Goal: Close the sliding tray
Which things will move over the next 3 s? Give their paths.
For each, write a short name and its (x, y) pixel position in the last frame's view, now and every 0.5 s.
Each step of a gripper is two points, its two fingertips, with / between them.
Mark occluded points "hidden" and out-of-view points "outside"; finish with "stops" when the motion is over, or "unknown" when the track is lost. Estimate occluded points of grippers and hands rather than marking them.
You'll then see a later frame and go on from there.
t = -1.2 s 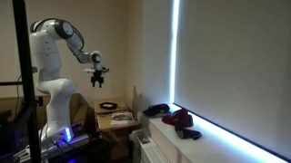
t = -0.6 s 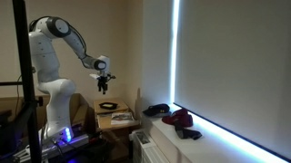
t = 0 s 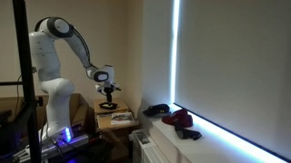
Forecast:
wooden sliding tray: (117, 120) (117, 120) (117, 120) (117, 120) (117, 120) (115, 117) (112, 111)
black robot gripper: (109, 102)/(110, 106) (117, 113)/(116, 117) (122, 120)/(118, 124) (123, 125)/(118, 129) (122, 130)/(117, 135) (117, 133)/(113, 137) (111, 126)/(109, 130)

